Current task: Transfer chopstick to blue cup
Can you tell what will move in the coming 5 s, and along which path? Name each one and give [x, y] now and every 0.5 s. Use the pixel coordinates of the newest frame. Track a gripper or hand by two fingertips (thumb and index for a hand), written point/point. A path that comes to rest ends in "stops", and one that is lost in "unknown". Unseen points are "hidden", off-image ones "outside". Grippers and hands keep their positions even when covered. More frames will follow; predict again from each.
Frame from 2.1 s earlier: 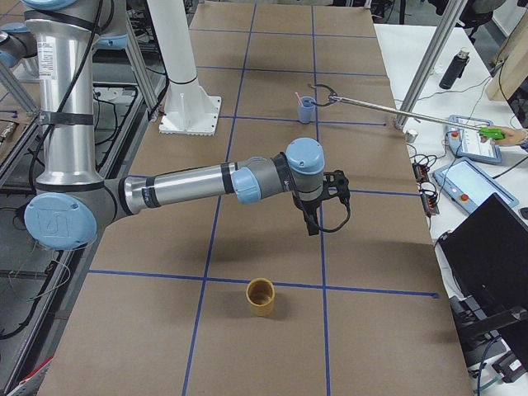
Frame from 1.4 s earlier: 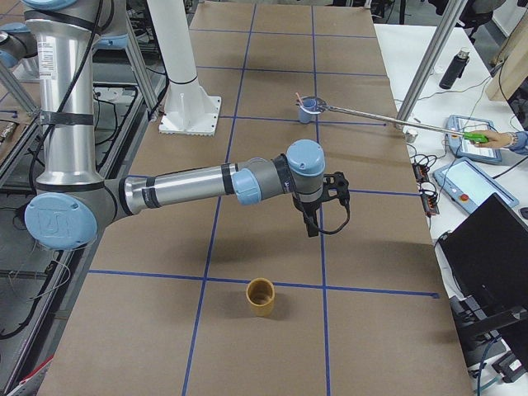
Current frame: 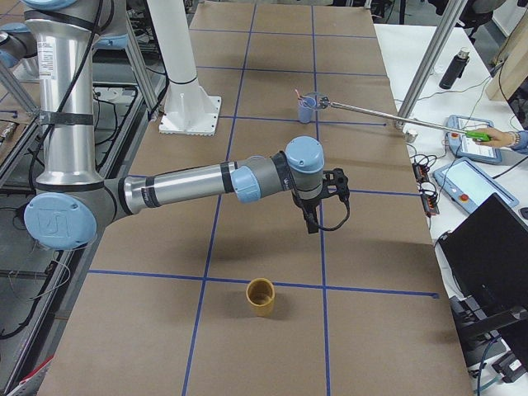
pink chopstick: [302, 102] [321, 167] [340, 233] [323, 271] [270, 284] [258, 286] [254, 286] stops
blue cup: [306, 110] [306, 110] [306, 110] [306, 110] [306, 110] [306, 110] [306, 110] [308, 110] [315, 110] [326, 93] [339, 67]
green-handled reacher tool: [396, 118] [410, 156] [423, 193] [409, 218] [368, 228] [380, 195] [402, 154] [414, 127] [405, 125] [406, 111] [411, 91]
human hand: [480, 130]/[476, 143] [485, 144]/[484, 157] [491, 157]/[493, 171] [480, 170]/[481, 184] [452, 181]/[451, 197] [469, 168]/[465, 182] [495, 150]/[487, 162] [507, 137]/[497, 148] [495, 133]/[487, 146] [491, 124]/[482, 136] [490, 111]/[480, 123]
robot's right gripper: [305, 203]/[312, 229] [305, 201]/[311, 228] [305, 201]/[311, 227] [305, 190]/[312, 216] [302, 183]/[309, 209] [302, 183]/[310, 209] [302, 188]/[310, 214] [306, 197]/[313, 223] [307, 201]/[313, 226] [306, 198]/[313, 224] [306, 197]/[313, 222]

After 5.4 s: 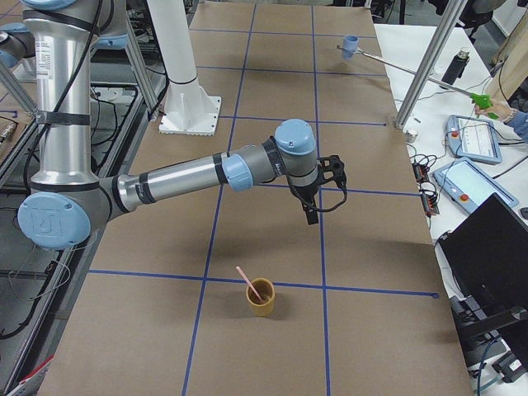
blue cup: [350, 46] [343, 45] [339, 43] [330, 39] [299, 27] [282, 20] [275, 18] stops
green-handled reacher tool: [415, 74] [405, 74] [407, 75] [401, 71] [364, 56] [372, 57] [416, 71] [450, 95] [477, 125] stops
human hand: [489, 101]/[478, 112] [476, 100]/[465, 111] [479, 97]/[468, 107] [472, 90]/[461, 101] [426, 71]/[417, 82] [436, 76]/[426, 86] [489, 97]/[477, 108] outside outside outside outside

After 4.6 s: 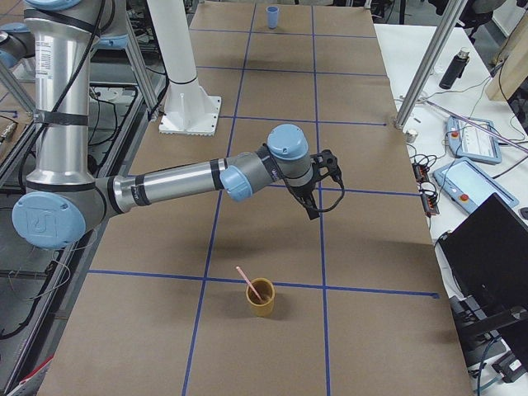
robot's left gripper: [302, 2]/[296, 8] [304, 1]/[298, 8] outside/[309, 4] outside/[306, 4] outside/[301, 5] [299, 0]/[297, 7] stops
robot's right gripper: [303, 191]/[313, 215] [304, 198]/[314, 222] [303, 201]/[313, 226] [304, 205]/[313, 230] [309, 200]/[316, 224] [306, 201]/[313, 225] [299, 206]/[306, 231] [298, 205]/[304, 230] [295, 204]/[300, 230] [282, 215]/[284, 241] [273, 229]/[271, 258]

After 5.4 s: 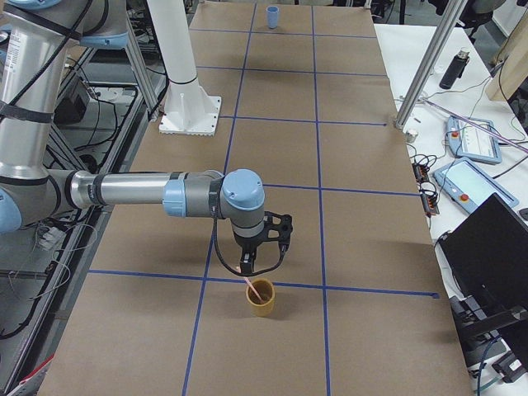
blue cup: [272, 17] [272, 17] [272, 17] [272, 17] [272, 17] [272, 17] [272, 17] [272, 17] [274, 17] [283, 16] [297, 24]
robot's left gripper: [296, 4]/[295, 9] outside/[290, 5] outside/[274, 5] [274, 1]/[272, 7] [275, 2]/[273, 9] [274, 5]/[272, 11] [275, 8]/[273, 13] [275, 10]/[274, 14] [275, 11]/[274, 15] [278, 14]/[278, 14] [298, 17]/[298, 17]
robot's right gripper: [256, 241]/[251, 270] [264, 232]/[261, 261] [267, 228]/[266, 257] stops

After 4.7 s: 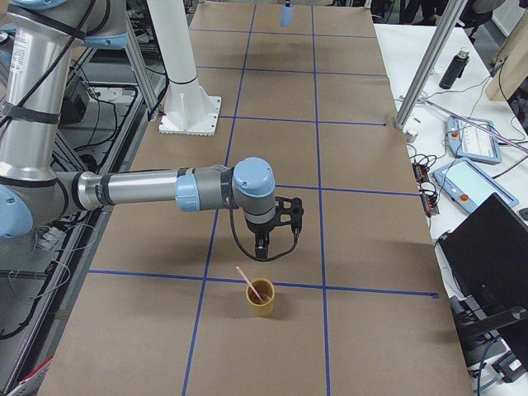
blue cup: [286, 16] [305, 30] [314, 59] [317, 98] [313, 106] [310, 111] stops
robot's left gripper: [285, 13]/[285, 13] [308, 28]/[308, 28] [314, 68]/[314, 69] [314, 95]/[314, 96] [312, 100]/[312, 101] [308, 102]/[309, 104] [306, 87]/[308, 95] [304, 74]/[306, 82] [303, 72]/[305, 79] stops
robot's right gripper: [266, 227]/[265, 255] [269, 224]/[268, 252] [274, 219]/[273, 247] [273, 216]/[273, 244] [273, 215]/[273, 243] [273, 215]/[273, 243] [268, 221]/[266, 249] [250, 247]/[243, 275] [248, 254]/[236, 281] [252, 260]/[239, 286] [251, 270]/[249, 274]

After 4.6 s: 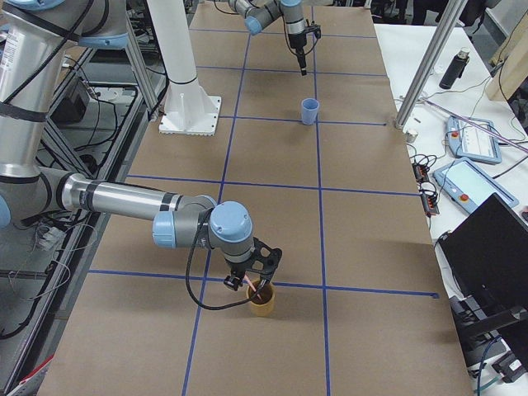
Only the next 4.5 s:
pink chopstick: [252, 286] [257, 283] [262, 280] [270, 271] [287, 241] [304, 210] [307, 168] [310, 125] [312, 92] [308, 85]
yellow-brown cup: [261, 297] [266, 293] [271, 289] [275, 286] stops
robot's left gripper: [301, 70]/[303, 78] [301, 70]/[303, 78] [301, 70]/[303, 78] [301, 71]/[303, 78] [302, 72]/[304, 80] [305, 67]/[307, 75] [315, 45]/[315, 52] [316, 29]/[315, 36] [314, 22]/[313, 30] [314, 21]/[314, 29]
robot's right gripper: [252, 261]/[239, 286] [251, 269]/[250, 272] [253, 264]/[252, 266] [253, 262]/[252, 265] [256, 234]/[254, 237] [289, 193]/[288, 195] [317, 137]/[317, 139] [314, 98]/[314, 99] [302, 75]/[301, 77] [297, 66]/[296, 68]

